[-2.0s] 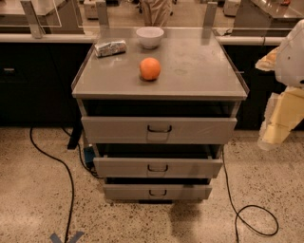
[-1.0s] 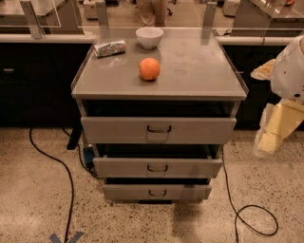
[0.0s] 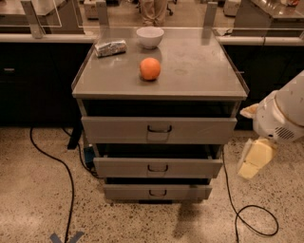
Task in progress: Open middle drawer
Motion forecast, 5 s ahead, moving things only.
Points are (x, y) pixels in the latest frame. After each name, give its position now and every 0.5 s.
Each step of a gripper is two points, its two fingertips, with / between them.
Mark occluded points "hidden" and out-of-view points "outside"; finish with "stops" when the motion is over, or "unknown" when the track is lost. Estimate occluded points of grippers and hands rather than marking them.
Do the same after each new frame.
robot gripper: (243, 178)/(241, 112) (231, 200)/(229, 136) (226, 207)/(225, 144) (219, 209)/(222, 149) (211, 209)/(222, 156) (205, 205)/(218, 159) (197, 203)/(208, 163) (197, 204)/(208, 163) (192, 205)/(204, 164) (185, 204)/(200, 164) (179, 202)/(197, 164)

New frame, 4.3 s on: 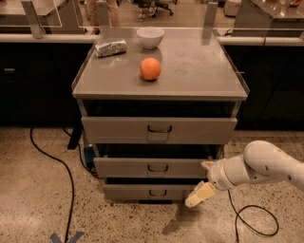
robot gripper: (187, 205)/(201, 164) (181, 203)/(198, 164) (175, 201)/(194, 165) (171, 200)/(192, 165) (168, 198)/(190, 165) (168, 198)/(193, 166) (171, 198)/(199, 168) (172, 196)/(200, 165) (170, 190)/(198, 160) (168, 184)/(194, 156) (168, 184)/(190, 154)

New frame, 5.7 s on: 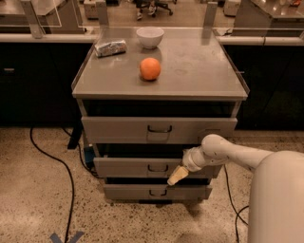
gray drawer with black handle: (158, 159) (158, 159) (158, 160) (158, 163) (158, 168) (158, 172) (158, 181) (158, 182) (158, 184) (158, 186) (158, 187)
robot gripper: (169, 183)/(184, 151) (168, 186)/(183, 153) (168, 189)/(182, 155) (168, 193)/(181, 159) (169, 200)/(181, 166) (169, 208)/(183, 171) (173, 219)/(186, 183) (173, 221)/(187, 185) (176, 228)/(189, 190) (178, 235)/(191, 196) (183, 241)/(199, 201)

